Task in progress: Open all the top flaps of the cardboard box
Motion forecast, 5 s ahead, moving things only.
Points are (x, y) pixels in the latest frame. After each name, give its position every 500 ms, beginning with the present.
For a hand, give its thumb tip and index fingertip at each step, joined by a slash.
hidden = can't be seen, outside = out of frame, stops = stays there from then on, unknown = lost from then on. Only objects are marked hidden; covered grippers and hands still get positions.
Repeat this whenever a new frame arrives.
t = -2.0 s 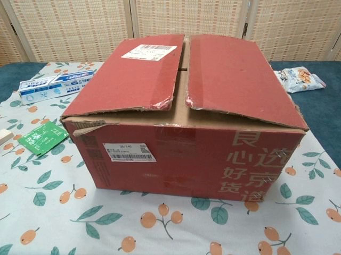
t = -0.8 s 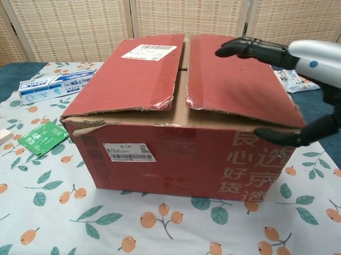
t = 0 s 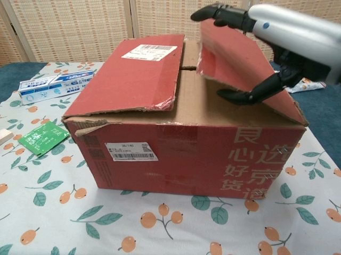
left robot hand: outside outside outside outside (40, 114)/(55, 33) (98, 114)/(113, 40) (121, 107)/(138, 39) (119, 115)/(136, 43) (141, 122)/(161, 48) (149, 114)/(168, 42) (121, 86)/(133, 18)

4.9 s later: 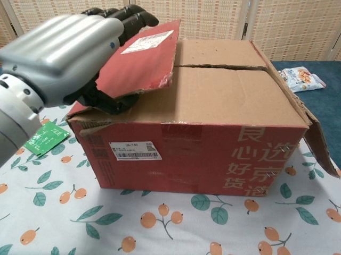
left robot hand: (140, 96)/(158, 23) (45, 50)/(35, 0) outside outside outside outside outside outside outside outside outside
right robot hand: outside outside outside outside (255, 68)/(235, 8) (238, 69)/(222, 19) (228, 65)/(215, 16) (243, 12)/(229, 0) outside (264, 10)/(256, 0) (259, 19)/(245, 4)

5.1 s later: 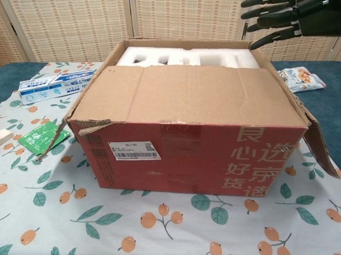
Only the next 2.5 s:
red cardboard box: (189, 116) (189, 116) (189, 115) (188, 113) (188, 119) (188, 131)
right robot hand: (257, 22)/(241, 5) (249, 50)/(223, 35) (279, 10)/(235, 0) outside outside outside

